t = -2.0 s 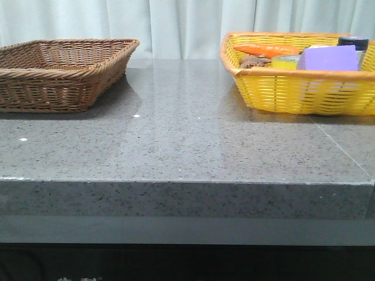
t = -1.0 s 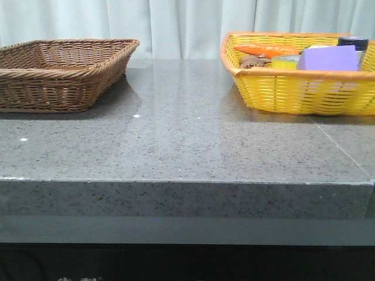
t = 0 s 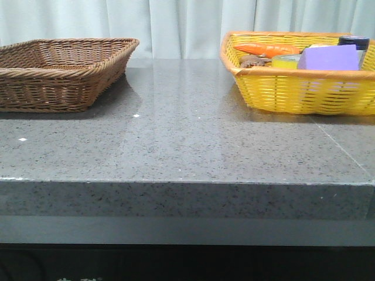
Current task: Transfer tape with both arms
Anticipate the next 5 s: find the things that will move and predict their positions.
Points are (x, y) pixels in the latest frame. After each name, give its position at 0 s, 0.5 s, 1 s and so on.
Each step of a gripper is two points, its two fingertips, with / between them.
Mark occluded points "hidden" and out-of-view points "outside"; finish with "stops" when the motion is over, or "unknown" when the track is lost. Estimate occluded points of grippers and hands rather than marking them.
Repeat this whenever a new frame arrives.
yellow tape roll: (305, 70) (305, 70) (305, 70) (305, 70) (305, 70) (305, 70) (306, 68) (306, 66) hidden (146, 78) (145, 113)
robot's right gripper: outside outside outside outside (341, 14)/(373, 25) (329, 51)/(359, 60) (332, 61)/(348, 66) (338, 40)/(351, 44) outside (189, 2)/(206, 6) (171, 89)/(188, 89)

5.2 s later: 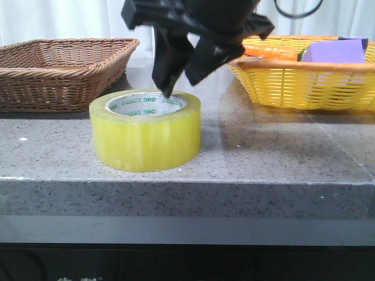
yellow tape roll: (145, 131) (145, 131) (145, 131) (145, 131) (145, 131) (145, 131) (142, 134) (113, 90) (69, 15) (45, 50) (45, 69)
robot's left gripper: outside outside outside outside outside (43, 92)/(91, 87) (89, 121)/(126, 118) (104, 98)/(117, 96) outside (13, 55)/(24, 55) outside
robot's right gripper: (164, 79)/(191, 79) outside outside stops

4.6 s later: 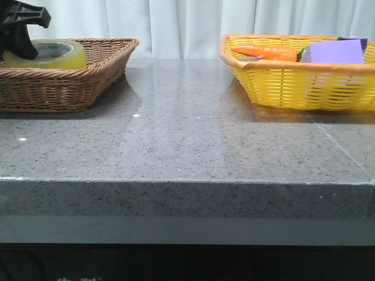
yellow tape roll: (45, 60) (45, 71) stops
robot's left gripper: (13, 57)/(25, 57) outside outside stops

